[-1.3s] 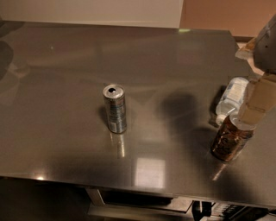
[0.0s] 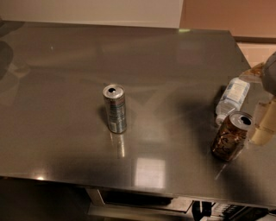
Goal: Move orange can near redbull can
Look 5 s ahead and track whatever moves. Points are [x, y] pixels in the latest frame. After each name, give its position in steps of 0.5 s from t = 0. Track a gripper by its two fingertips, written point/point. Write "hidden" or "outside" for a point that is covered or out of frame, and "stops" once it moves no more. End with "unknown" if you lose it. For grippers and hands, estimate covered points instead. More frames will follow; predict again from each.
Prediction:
orange soda can: [232, 136] [232, 136] [232, 136] [228, 130] [224, 124] [201, 116] [179, 112] [166, 111] [159, 112] [153, 112] [148, 113]
robot gripper: [250, 144]/[239, 78] [244, 152]/[236, 90] [237, 159]/[232, 102] [231, 145]/[226, 104] [224, 132]/[221, 105] [199, 124]/[198, 95] [178, 119]/[179, 90] [165, 118]/[165, 90] [157, 119]/[157, 90] [150, 120]/[151, 91] [144, 120]/[144, 92]

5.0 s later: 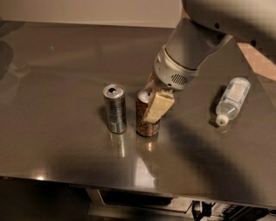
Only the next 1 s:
robot gripper: [144, 120]/[144, 92] [145, 125]/[144, 88] [151, 136]/[143, 78]

